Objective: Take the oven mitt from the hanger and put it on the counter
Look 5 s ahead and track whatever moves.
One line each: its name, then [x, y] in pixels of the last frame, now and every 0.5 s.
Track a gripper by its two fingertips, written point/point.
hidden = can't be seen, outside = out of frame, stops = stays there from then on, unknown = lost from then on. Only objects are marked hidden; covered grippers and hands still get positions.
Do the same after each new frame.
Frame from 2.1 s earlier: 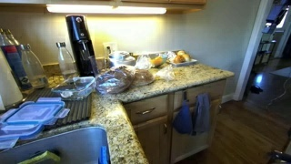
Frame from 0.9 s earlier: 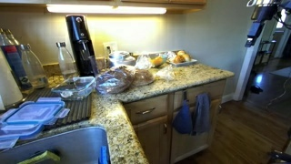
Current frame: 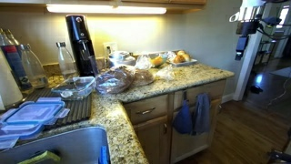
gripper: [239, 57]/[237, 60] [229, 68]/[227, 71] [221, 80]/[216, 85] [218, 89]/[212, 94] [217, 89]/[212, 94] [214, 100]/[207, 105] [208, 107]/[200, 112] [204, 111]/[195, 116] [203, 113]/[195, 117] [202, 116]/[194, 121] [200, 115]/[192, 121]

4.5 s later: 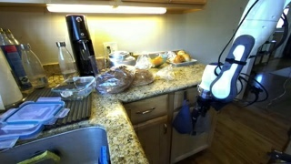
gripper: [202, 116]/[194, 121] [200, 115]/[192, 121] [199, 115]/[191, 121] [196, 114]/[188, 120] [190, 109]/[182, 115] [191, 111]/[184, 117] [188, 112]/[183, 116] [188, 115]/[186, 117] [187, 116]/[187, 117] [190, 119]/[189, 120] [192, 115]/[192, 116]

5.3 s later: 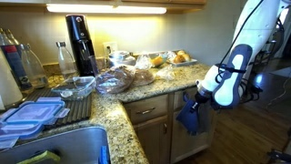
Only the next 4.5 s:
blue oven mitt: [188, 115] [188, 110] [190, 105] [192, 98] [193, 89] [194, 80] [193, 76] [190, 74] stops
gripper: [192, 111]/[191, 112] [192, 105]/[191, 106] [194, 101]/[194, 102] [197, 94]/[196, 95] [199, 84]/[198, 85] [196, 76]/[195, 77] [195, 66]/[194, 67] [191, 69]/[191, 70] [191, 68]/[188, 71] [193, 64]/[187, 68]

